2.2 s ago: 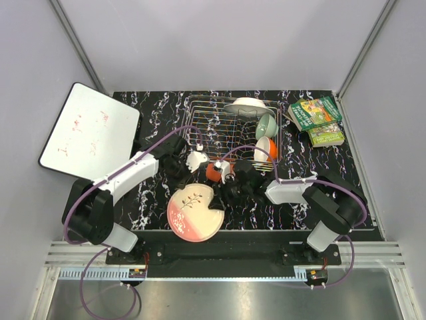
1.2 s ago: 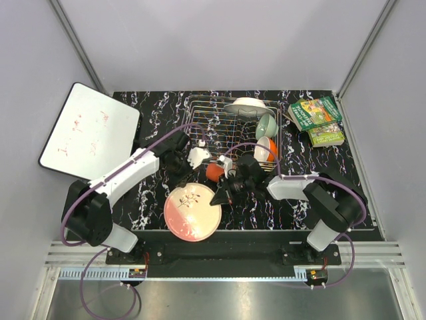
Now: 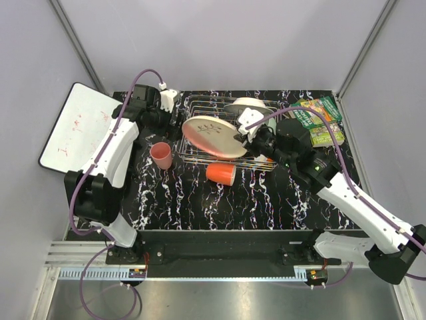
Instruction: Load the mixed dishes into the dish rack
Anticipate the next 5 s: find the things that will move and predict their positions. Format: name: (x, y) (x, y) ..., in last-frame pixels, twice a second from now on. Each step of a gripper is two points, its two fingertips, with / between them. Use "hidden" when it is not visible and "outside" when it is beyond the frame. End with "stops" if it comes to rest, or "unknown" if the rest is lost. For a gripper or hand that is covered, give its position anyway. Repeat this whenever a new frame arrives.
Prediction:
pink and cream plate: (215, 137) (238, 129) (240, 130) (241, 131) (241, 131) (242, 132) (241, 134) (241, 135) (242, 136) (244, 137) (247, 139)
robot's left gripper: (163, 129)/(182, 137) (165, 131)/(184, 139) (168, 133)/(186, 141) (168, 135)/(186, 143) (168, 137)/(186, 145) (168, 137)/(186, 145) (167, 137)/(185, 145) (172, 134)/(189, 143) (180, 138)/(196, 147) (183, 149)/(197, 159) (183, 150)/(199, 162)
robot's right gripper: (237, 133)/(237, 133) (252, 127)/(252, 127) (251, 126)/(251, 126) (251, 125)/(251, 125) (250, 126)/(250, 126) (249, 129)/(249, 129) (246, 138)/(250, 130) (247, 142)/(266, 125) (254, 150)/(276, 138) (249, 159)/(270, 149) (238, 184)/(254, 178)

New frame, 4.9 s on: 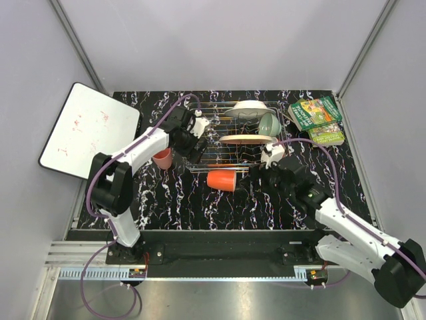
orange mug: (222, 180) (222, 180) (221, 180) (220, 179) (213, 162) (203, 153) (198, 154) (201, 152) (202, 150) (200, 148) (197, 143)
robot's left gripper: (184, 150)/(199, 162) (175, 142)/(192, 155) (164, 139)/(183, 152) (167, 143)/(185, 153) (185, 134)/(190, 136) (190, 143)/(191, 143) (193, 144)/(193, 145) (185, 136)/(189, 135) (187, 139)/(187, 131) (191, 138)/(189, 131) (194, 144)/(193, 136)
robot's right gripper: (241, 181)/(258, 175) (227, 188)/(239, 184) (222, 186)/(227, 185) (221, 185)/(221, 185) (218, 166)/(218, 166) (205, 159)/(205, 159) (204, 159)/(204, 159) (205, 159)/(205, 159) (210, 158)/(210, 158) (207, 157)/(207, 157) (204, 151)/(204, 151)

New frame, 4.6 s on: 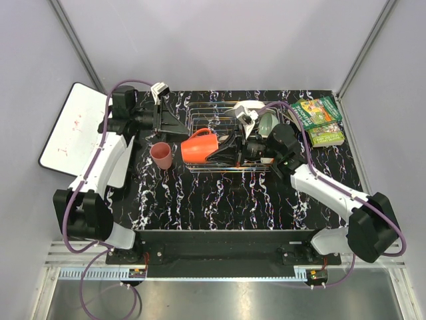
orange mug: (200, 148) (197, 142) (195, 137) (195, 135) (195, 135) (195, 136) (194, 136) (193, 136) (192, 137) (190, 138) (188, 137)
robot's left gripper: (191, 139)/(190, 131) (196, 145)/(194, 137) (197, 148)/(196, 140) (197, 146)/(197, 140) (197, 145)/(197, 138) (197, 147)/(198, 140) (196, 147)/(198, 139) (196, 146)/(197, 139) (194, 147)/(196, 137) stops
robot's right gripper: (206, 156)/(206, 156) (203, 151)/(203, 151) (201, 146)/(201, 146) (200, 143)/(200, 143) (199, 143)/(199, 143) (200, 144)/(200, 144) (199, 144)/(199, 144) (198, 144)/(198, 144) (195, 146)/(195, 146) (193, 147)/(193, 147) (191, 154)/(192, 148)

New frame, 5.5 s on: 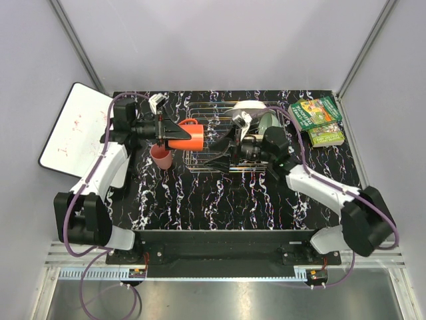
orange mug: (186, 136) (195, 117) (202, 121) (201, 128) stops
pink cup: (161, 155) (161, 155) (161, 155) (161, 155) (161, 155) (161, 155) (161, 155) (161, 155) (161, 155) (159, 150) (157, 146)
robot's left gripper: (189, 144)/(191, 136) (186, 119)/(199, 119) (194, 120)/(209, 126) (192, 127)/(206, 135) (195, 127)/(208, 136) (194, 128)/(209, 139) (188, 117)/(206, 129) (139, 141)/(160, 150) (150, 154)/(168, 164) (160, 160)/(171, 167) (164, 160)/(165, 161)
robot's right gripper: (204, 163)/(209, 148) (236, 161)/(249, 144) (245, 170)/(260, 157) (245, 171)/(260, 159) (244, 172)/(259, 161) (244, 173)/(259, 163) (244, 174)/(259, 164) (242, 176)/(257, 166) (239, 178)/(252, 168) stops

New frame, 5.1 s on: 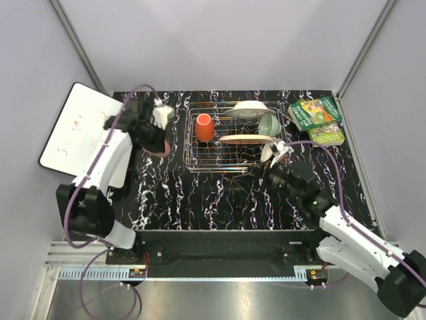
pink cup: (156, 145) (170, 124) (184, 131) (194, 135) (197, 135) (198, 134) (191, 129) (205, 141) (207, 150) (206, 151) (204, 151)
robot's left gripper: (164, 150)/(164, 151) (179, 136)/(179, 137) (181, 139)/(181, 139) (190, 144)/(190, 145) (194, 143)/(194, 143) (188, 128)/(185, 141) (161, 130)/(170, 139) (156, 135)/(167, 142) (154, 137)/(165, 144) (155, 141)/(166, 147) (156, 143)/(166, 149)
robot's right gripper: (233, 178)/(246, 169) (209, 141)/(216, 133) (204, 140)/(208, 134) (199, 137)/(200, 133) (196, 136)/(196, 133) (197, 137)/(199, 135) (186, 124)/(200, 118) (200, 147)/(213, 139) (201, 156)/(214, 148) (196, 159)/(213, 147) (192, 157)/(209, 145)

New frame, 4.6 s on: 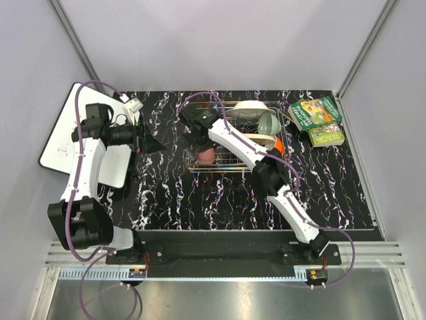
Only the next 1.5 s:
robot's right gripper: (196, 159)/(213, 148) (191, 155)/(208, 142) (204, 145)/(224, 131) (237, 156)/(262, 146)

